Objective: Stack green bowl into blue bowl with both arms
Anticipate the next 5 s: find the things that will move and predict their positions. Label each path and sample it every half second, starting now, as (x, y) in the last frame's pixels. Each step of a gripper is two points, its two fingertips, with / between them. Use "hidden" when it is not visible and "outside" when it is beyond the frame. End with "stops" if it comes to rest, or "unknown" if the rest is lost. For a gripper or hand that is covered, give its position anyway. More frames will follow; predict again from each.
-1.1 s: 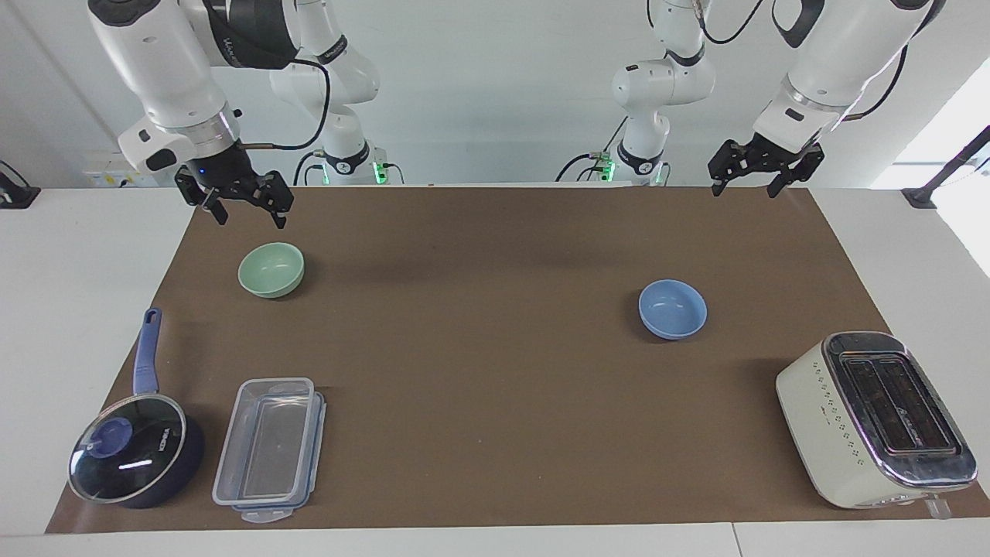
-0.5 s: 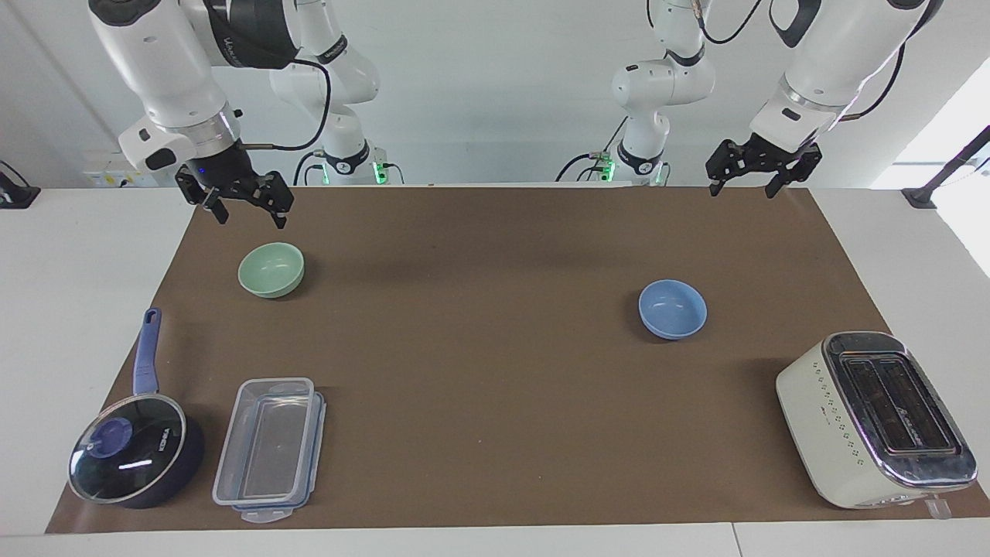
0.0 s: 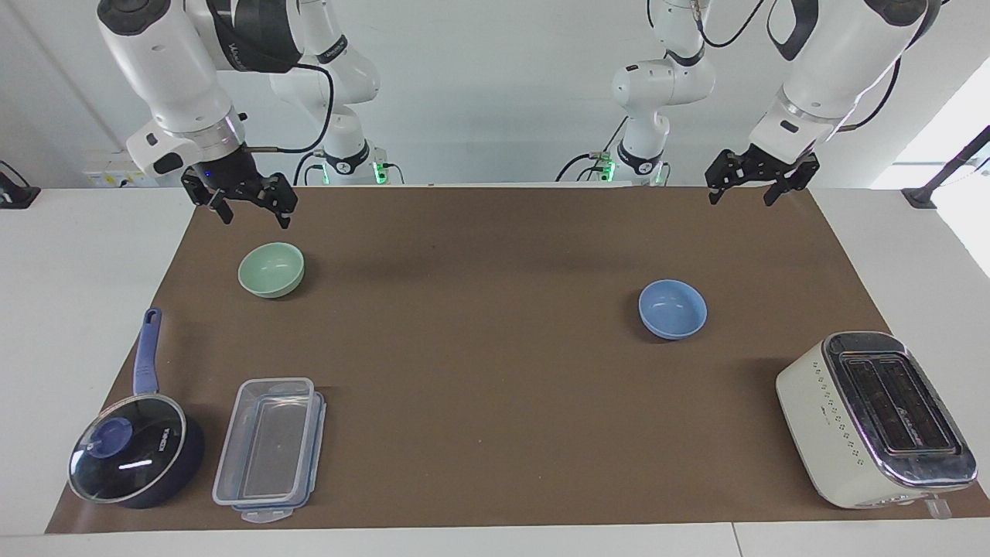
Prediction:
green bowl: (271, 271) (271, 271) (271, 271) (271, 271) (271, 271) (271, 271) (271, 271) (269, 268) (285, 254) (345, 244) (421, 241)
blue bowl: (673, 309) (673, 309) (673, 309) (673, 309) (673, 309) (674, 309) (617, 298) (516, 277) (498, 281) stops
robot's left gripper: (717, 199)/(767, 200) (692, 256)/(736, 256) (677, 285)/(717, 286) (676, 305)/(710, 305) (690, 309)/(700, 309) (704, 310)/(705, 310) (630, 292)/(632, 291) (526, 274)/(528, 274) (521, 277)/(523, 277) (523, 282)/(546, 279) (638, 285)/(680, 280)
robot's right gripper: (231, 220)/(284, 224) (233, 223)/(282, 229) (239, 227)/(283, 232) (210, 246)/(253, 246) (216, 270)/(259, 263) (225, 270)/(263, 267) (240, 270)/(253, 269) (232, 264)/(235, 264) (238, 257)/(240, 257) (312, 246)/(315, 245) (392, 243)/(394, 243)

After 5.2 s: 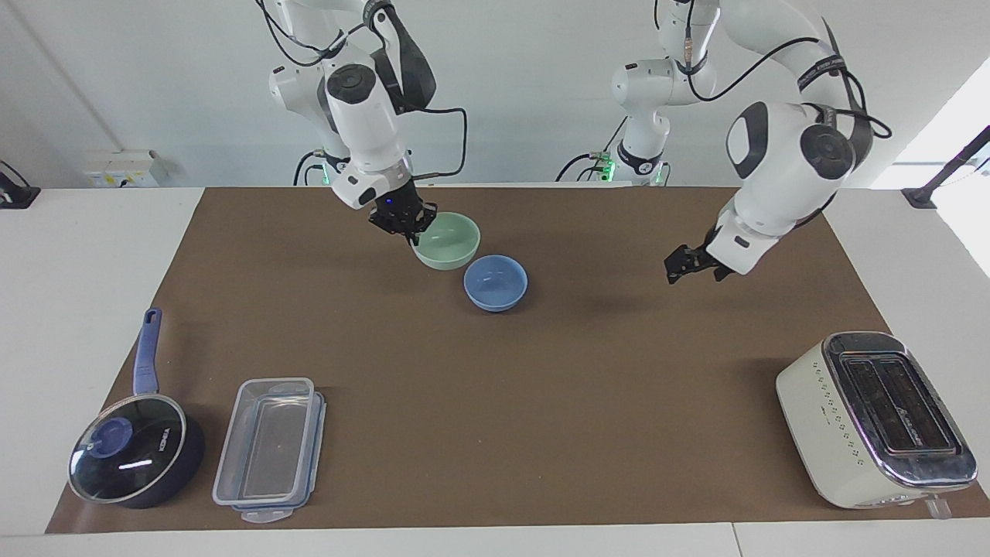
green bowl: (444, 241) (489, 254) (492, 264) (495, 271) stops
robot's left gripper: (678, 279)/(721, 277) (721, 226)/(771, 226) (720, 200)/(772, 202) stops
robot's right gripper: (417, 244)/(419, 244) (457, 257)/(459, 257) (460, 266)/(463, 266) (463, 273)/(466, 273) (463, 275)/(465, 275) (466, 273)/(468, 272) (463, 272)/(471, 271) (422, 258)/(462, 258) (333, 247)/(378, 248) (272, 251)/(316, 256) (239, 232)/(288, 239)

